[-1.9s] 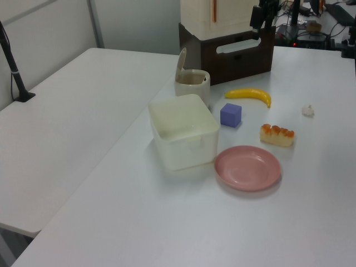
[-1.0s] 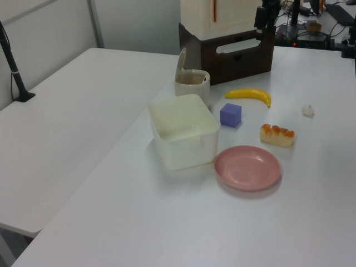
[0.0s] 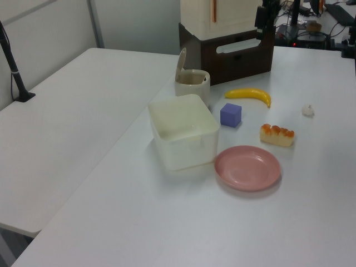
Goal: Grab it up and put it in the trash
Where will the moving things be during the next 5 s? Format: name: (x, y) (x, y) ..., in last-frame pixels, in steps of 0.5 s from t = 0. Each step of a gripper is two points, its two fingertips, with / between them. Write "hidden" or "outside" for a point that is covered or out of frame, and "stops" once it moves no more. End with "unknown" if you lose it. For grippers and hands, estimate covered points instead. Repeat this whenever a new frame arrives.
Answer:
gripper: (269, 31)/(260, 39) (269, 32)/(260, 40) (271, 36)/(262, 45) (274, 36)/(265, 45) (281, 38)/(271, 46) (293, 64)/(283, 71) (303, 81)/(295, 90) (310, 89)/(302, 98) (308, 98)/(301, 108) (307, 106)/(301, 116) (304, 111)/(302, 115)

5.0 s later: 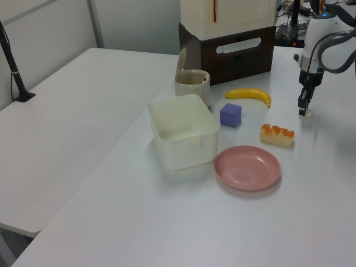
white crumpled paper ball: (306, 112) (296, 99) (263, 59) (231, 65) (211, 63) (203, 65) (199, 70) hidden hidden hidden hidden
gripper: (304, 111)/(302, 114) (294, 99)/(293, 102) (262, 55)/(259, 55) (231, 63)/(227, 64) (212, 61)/(207, 61) (206, 63)/(201, 63) (201, 67)/(195, 66) (208, 66)/(188, 65) (208, 67)/(188, 71) (228, 62)/(213, 74) (253, 45)/(242, 59)

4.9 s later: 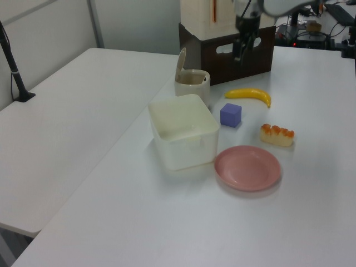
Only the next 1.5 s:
gripper: (250, 49)/(239, 63) (260, 34)/(249, 43) (268, 33)/(257, 41) (276, 36)/(265, 44)

